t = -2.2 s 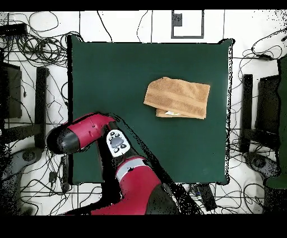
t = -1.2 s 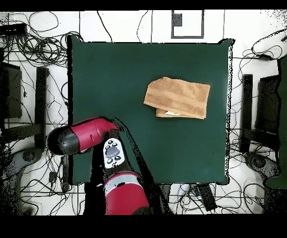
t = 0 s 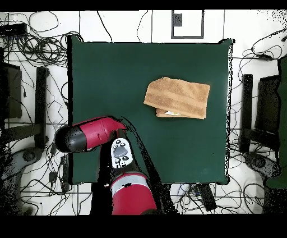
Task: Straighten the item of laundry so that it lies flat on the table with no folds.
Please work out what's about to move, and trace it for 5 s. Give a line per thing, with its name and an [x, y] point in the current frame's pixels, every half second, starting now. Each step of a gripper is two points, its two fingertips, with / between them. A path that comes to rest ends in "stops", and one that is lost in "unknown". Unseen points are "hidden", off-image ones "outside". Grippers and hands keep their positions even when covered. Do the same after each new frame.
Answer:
gripper: [89, 130]/[97, 129] [89, 130]/[98, 129] [94, 128]/[103, 127] [102, 125]/[111, 124] [104, 126]/[113, 125] [108, 127]/[117, 127] [115, 128]/[123, 128] [116, 129]/[124, 128] [116, 126]/[124, 125] [123, 125]/[131, 125] [134, 124]/[142, 124]

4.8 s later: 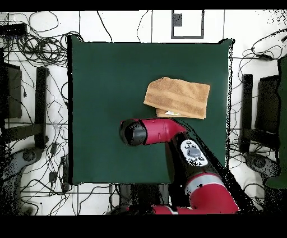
gripper: [130, 124]/[139, 124] [135, 123]/[143, 123] [133, 121]/[142, 121] [133, 119]/[142, 119] [132, 113]/[141, 112] [129, 117]/[138, 115] [131, 122]/[139, 120] [135, 126]/[144, 124] [136, 132]/[144, 130] [136, 139]/[144, 137] [133, 144]/[141, 141]

